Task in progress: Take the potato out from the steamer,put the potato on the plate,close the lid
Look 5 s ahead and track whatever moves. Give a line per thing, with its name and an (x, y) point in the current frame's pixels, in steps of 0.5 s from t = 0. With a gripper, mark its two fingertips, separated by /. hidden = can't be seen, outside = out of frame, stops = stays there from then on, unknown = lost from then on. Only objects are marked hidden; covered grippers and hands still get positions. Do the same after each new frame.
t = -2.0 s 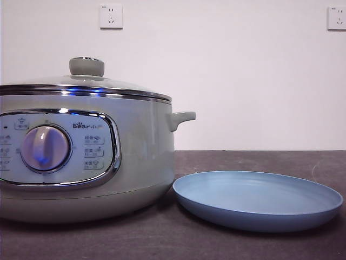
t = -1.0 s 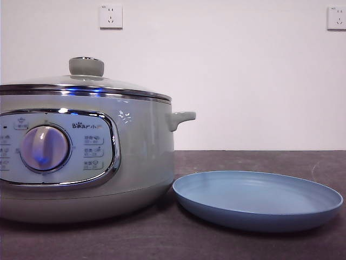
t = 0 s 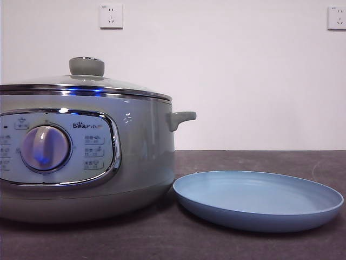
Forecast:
glass steamer lid: (84, 84) (84, 84) (84, 84) (84, 84) (84, 84) (84, 84) (84, 79) (92, 39) hidden hidden hidden
left gripper: outside outside outside (76, 35)/(108, 22) (75, 59)/(108, 48) (74, 69)/(103, 66) (78, 64)/(102, 63) (87, 18)/(110, 17) outside outside outside

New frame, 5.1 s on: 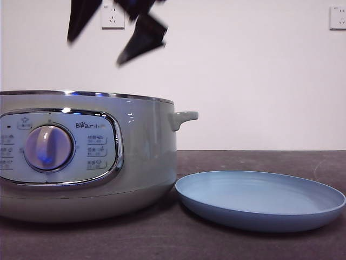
glass steamer lid: hidden hidden hidden hidden hidden hidden hidden hidden hidden (84, 30) (83, 68)
brown potato: hidden hidden (107, 11) hidden hidden (253, 103) (261, 182) (263, 185) stops
right gripper: (70, 43)/(118, 64) (68, 103)/(112, 115) (85, 19)/(119, 28) outside outside (233, 96)/(268, 97) (238, 174)/(272, 174) (237, 147)/(273, 151) (225, 14)/(265, 36) outside outside

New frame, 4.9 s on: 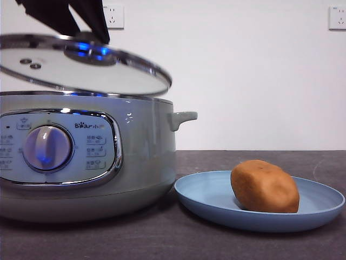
glass steamer lid: (83, 63) (86, 84) stops
left gripper: (82, 42)/(106, 43) (82, 70)/(105, 69) (80, 70)/(105, 68) (82, 41)/(114, 38) (88, 3)/(120, 0) outside outside outside outside outside outside

